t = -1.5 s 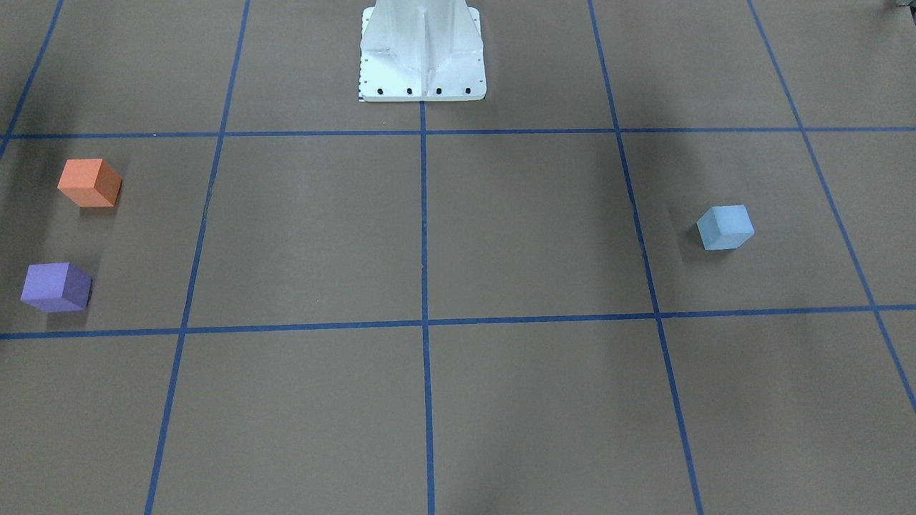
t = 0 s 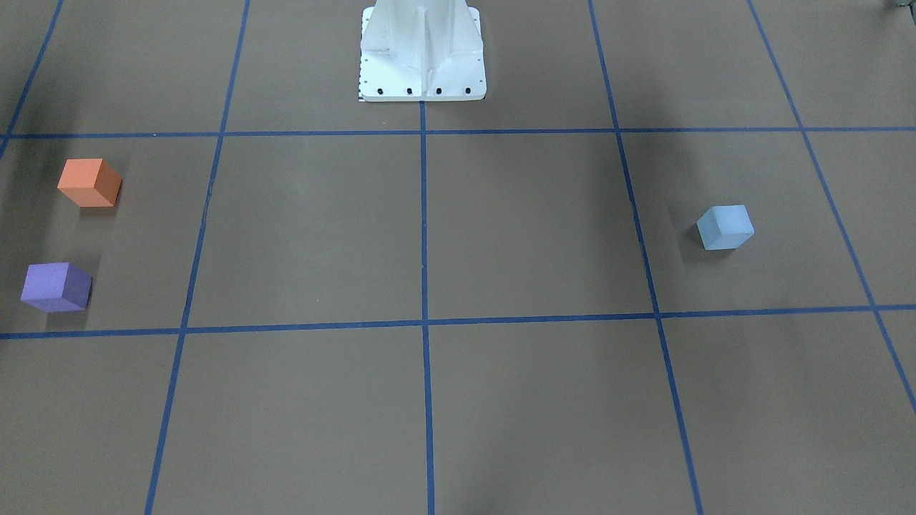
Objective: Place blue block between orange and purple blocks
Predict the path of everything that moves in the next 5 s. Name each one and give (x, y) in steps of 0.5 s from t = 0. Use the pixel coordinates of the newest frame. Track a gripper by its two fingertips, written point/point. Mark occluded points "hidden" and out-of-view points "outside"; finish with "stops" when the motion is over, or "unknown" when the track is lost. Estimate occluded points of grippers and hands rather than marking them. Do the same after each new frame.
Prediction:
light blue block: (726, 227) (726, 227) (726, 227) (726, 227) (726, 227) (726, 227) (725, 227) (725, 227) (724, 227) (678, 223) (593, 219)
robot's left gripper: outside outside (900, 178)/(853, 180) (788, 197)/(745, 202) (766, 210)/(721, 216) (755, 224)/(710, 229) (755, 226)/(710, 230) (748, 226)/(703, 230) (736, 225)/(704, 228) (714, 219)/(686, 221) (613, 213)/(584, 213)

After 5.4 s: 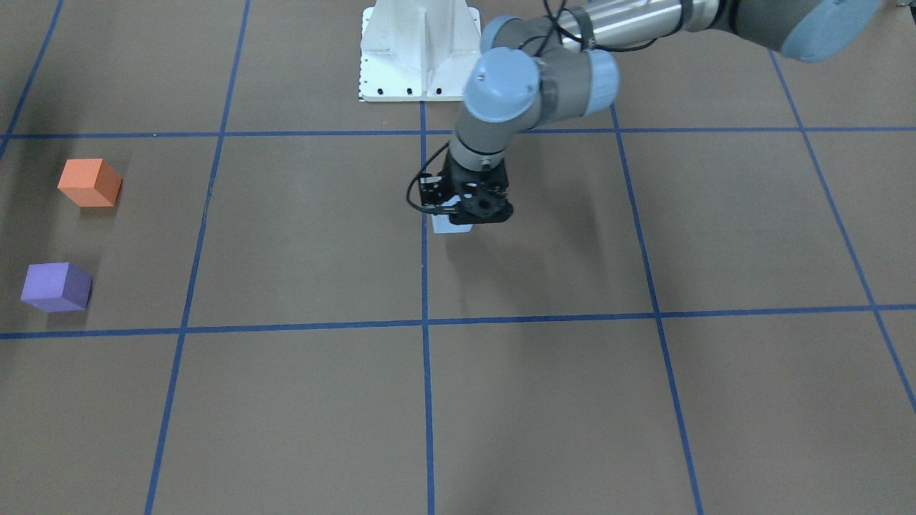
light blue block: (452, 215) (385, 218) (357, 220) (353, 222) stops
robot's left gripper: (469, 209)/(439, 210) (385, 213)/(354, 214) (370, 220)/(333, 219) (375, 225)/(322, 223) (446, 222)/(393, 220) (538, 205)/(489, 204) (592, 190)/(544, 188) stops
robot's right gripper: outside outside outside outside (36, 218)/outside (229, 224)/(184, 234) (354, 209)/(309, 217) (376, 206)/(330, 211) (378, 211)/(332, 216) (380, 220)/(335, 224) (372, 225)/(341, 227)

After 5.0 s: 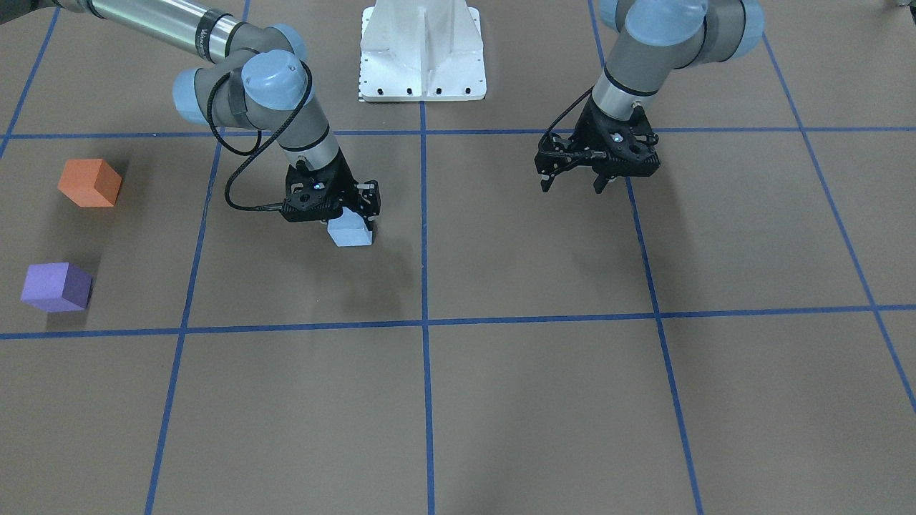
light blue block: (351, 225) (278, 224) (206, 223) (140, 222) (79, 220) (37, 220) (41, 225) (51, 235) (61, 244) (66, 243) (71, 242)
robot's right gripper: (372, 225)/(341, 227) (330, 221)/(297, 222) (241, 219)/(207, 219) (155, 224)/(118, 225) (85, 222)/(49, 224) (68, 219)/(33, 221) (72, 224)/(37, 226) (78, 237)/(44, 239) (91, 245)/(59, 247) (95, 243)/(62, 245) (100, 241)/(68, 244)

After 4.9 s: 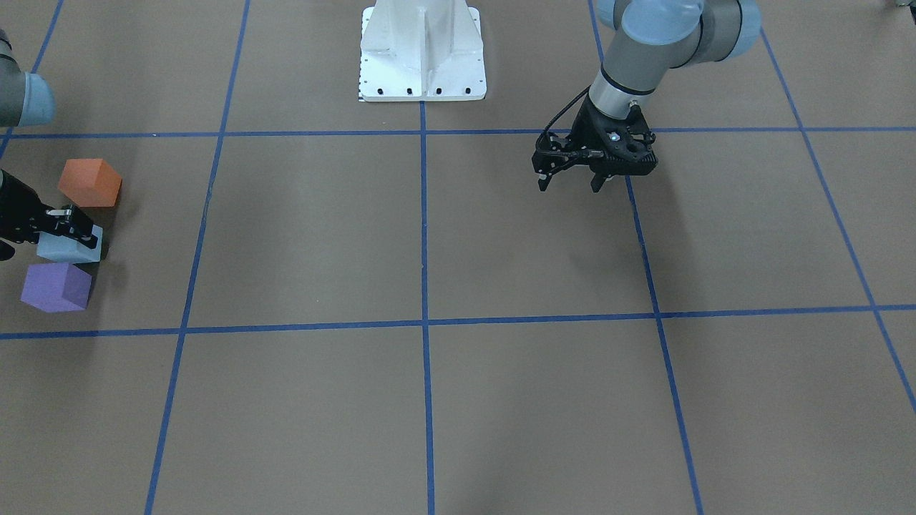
robot's left gripper: (592, 189)/(543, 187) (592, 189)/(543, 187) (591, 189)/(543, 187) (591, 188)/(543, 186) (598, 183)/(549, 180) (683, 175)/(631, 168) (854, 187)/(797, 174) outside/(914, 190) stops
robot's right gripper: (99, 241)/(66, 244) (101, 240)/(69, 243) (103, 240)/(66, 243) (107, 236)/(58, 242) (84, 219)/(34, 226) outside outside outside outside outside outside

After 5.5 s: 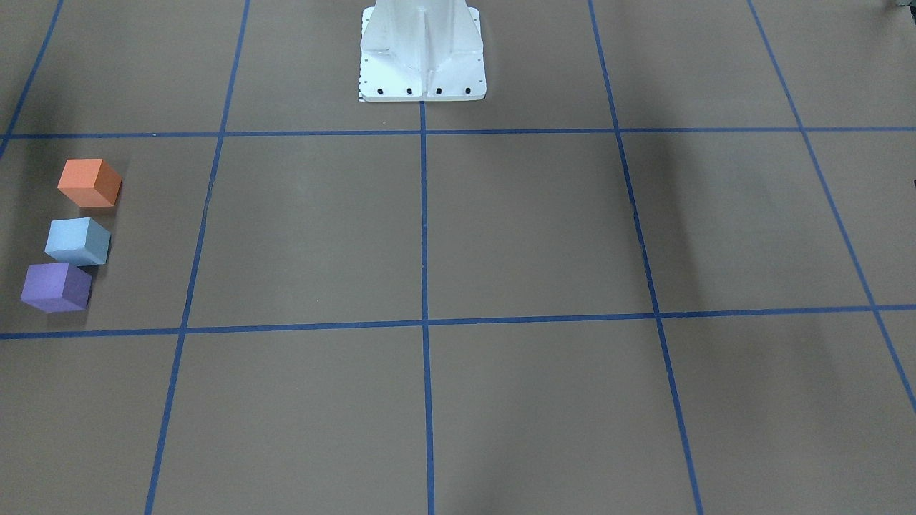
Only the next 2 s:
robot's left gripper: outside outside/(915, 182) outside outside outside

